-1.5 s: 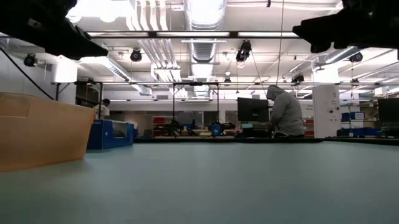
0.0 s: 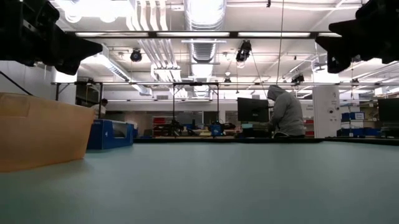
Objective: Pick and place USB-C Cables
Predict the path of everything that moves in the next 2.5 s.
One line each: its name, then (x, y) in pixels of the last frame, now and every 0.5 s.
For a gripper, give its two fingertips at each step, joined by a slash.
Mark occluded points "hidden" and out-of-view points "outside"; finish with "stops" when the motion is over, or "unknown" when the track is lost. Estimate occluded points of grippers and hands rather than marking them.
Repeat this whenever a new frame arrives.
left gripper: (102, 49)/(101, 47) (103, 53)/(102, 50) (103, 59)/(102, 57) (105, 70)/(103, 67) (105, 83)/(103, 81) (104, 92)/(102, 90)

